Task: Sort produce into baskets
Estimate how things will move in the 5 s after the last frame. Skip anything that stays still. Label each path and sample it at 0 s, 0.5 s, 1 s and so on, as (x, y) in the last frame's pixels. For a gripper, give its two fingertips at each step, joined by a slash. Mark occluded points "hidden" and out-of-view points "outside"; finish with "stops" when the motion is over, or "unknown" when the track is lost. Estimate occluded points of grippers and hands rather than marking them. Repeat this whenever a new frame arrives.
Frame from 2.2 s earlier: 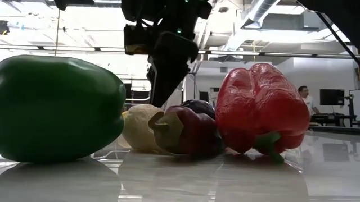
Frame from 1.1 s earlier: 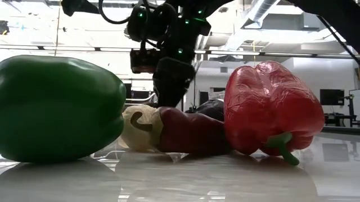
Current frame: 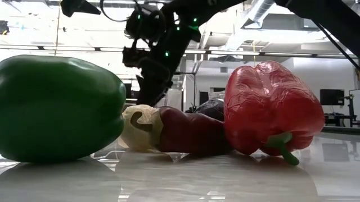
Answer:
robot's left gripper: (101, 15)/(103, 1) (101, 17)/(103, 3) (102, 18)/(103, 5) (101, 19)/(102, 7) (101, 19)/(102, 7) (101, 20)/(103, 8) (102, 20)/(103, 8) (102, 20)/(103, 8) (114, 18)/(114, 2) (123, 1)/outside (118, 18)/outside
robot's right gripper: (137, 113)/(141, 114) (142, 133)/(146, 132) (138, 110)/(144, 112) (150, 112)/(156, 113) (170, 106)/(171, 107) (175, 108)/(171, 108) (175, 124)/(169, 122) (174, 127)/(171, 125) (151, 83)/(158, 85) (150, 81)/(160, 85) (166, 49)/(172, 61)

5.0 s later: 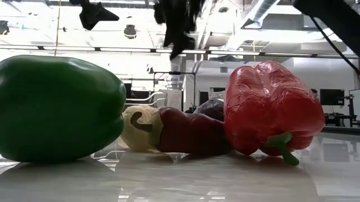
green bell pepper: (58, 108) (58, 108) (58, 108) (58, 108) (58, 108) (58, 108) (58, 108) (58, 108) (52, 107) (37, 103) (125, 38)
robot's left gripper: (118, 18)/outside (117, 27)/(116, 9) (78, 23)/outside (90, 39)/outside (98, 49)/outside (117, 57)/outside (133, 1)/outside (93, 46)/outside (90, 114)/(90, 97) (73, 106)/(71, 100) (133, 41)/(145, 26)
robot's right gripper: (166, 49)/(172, 61) (204, 55)/(193, 72) (215, 30)/(217, 44) outside outside outside outside outside outside outside outside

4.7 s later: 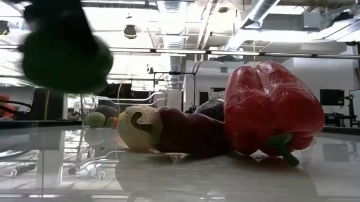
green bell pepper: (67, 62) (164, 23) (193, 37) hidden hidden hidden hidden hidden hidden hidden hidden
robot's left gripper: (92, 69)/(97, 56) (166, 32)/(179, 13) (193, 40)/(204, 25) (216, 64)/(227, 52) (228, 81)/(244, 71) (228, 50)/(241, 41) (198, 25)/(208, 3) (159, 11)/outside outside outside outside
robot's right gripper: outside outside (263, 7)/(270, 19) (262, 22)/(269, 34) (269, 19)/(276, 32) (270, 16)/(276, 30) (251, 15)/(254, 32) (268, 52)/(260, 71) outside/(268, 14) outside/(261, 6) outside/(229, 37)

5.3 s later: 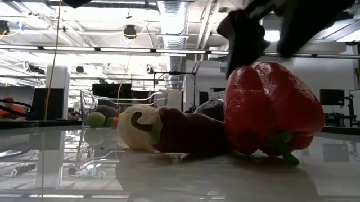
red bell pepper: (273, 109) (273, 113) (277, 113) (270, 113) (268, 113) (271, 114) (255, 102) (233, 86) (211, 71) (223, 95) (227, 108)
robot's left gripper: outside outside outside outside outside outside outside outside outside (134, 36)/(149, 16) (194, 87)/(224, 59)
robot's right gripper: (279, 49)/(231, 76) (277, 100)/(237, 101) (251, 90)/(236, 90) (239, 81)/(226, 82) (281, 54)/(259, 64) (260, 99)/(247, 99) (266, 113)/(253, 111) (191, 68)/(195, 73) (204, 72)/(211, 74) (227, 82)/(235, 84) (226, 57)/(235, 62)

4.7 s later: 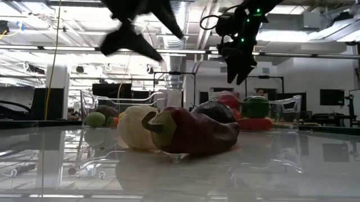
dark purple vegetable: (213, 118) (213, 118) (218, 118) (226, 116) (235, 102) (244, 89) (232, 67) (235, 108) stops
robot's left gripper: (163, 59)/(181, 39) (200, 99)/(234, 77) (192, 132)/(227, 126) (205, 121)/(230, 119) (213, 114)/(233, 111) (230, 93)/(244, 88) (223, 69)/(235, 63) (227, 65)/(241, 52) (194, 36)/(201, 16) (155, 49)/(165, 27) (151, 107)/(160, 95)
robot's right gripper: (228, 83)/(237, 85) (226, 38)/(235, 46) (233, 26)/(241, 36) (233, 21)/(242, 32) (234, 20)/(242, 32) (254, 14)/(264, 24) (255, 9)/(265, 18) (254, 7)/(265, 17) outside outside/(263, 3) outside

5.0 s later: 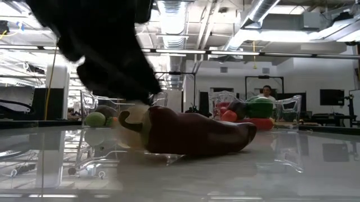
white onion: (137, 127) (73, 126) (35, 126) (36, 126) (36, 126) (37, 126) hidden hidden hidden hidden hidden
robot's left gripper: (151, 107)/(160, 95) (138, 136)/(146, 132) (118, 50)/(124, 14) (46, 85)/(48, 65) (34, 144)/(25, 144) (43, 145)/(42, 145) (90, 48)/(92, 34) outside outside outside outside
robot's right gripper: outside outside/(256, 6) outside/(244, 12) outside/(226, 17) outside/(221, 19) outside/(218, 22) outside outside outside outside outside

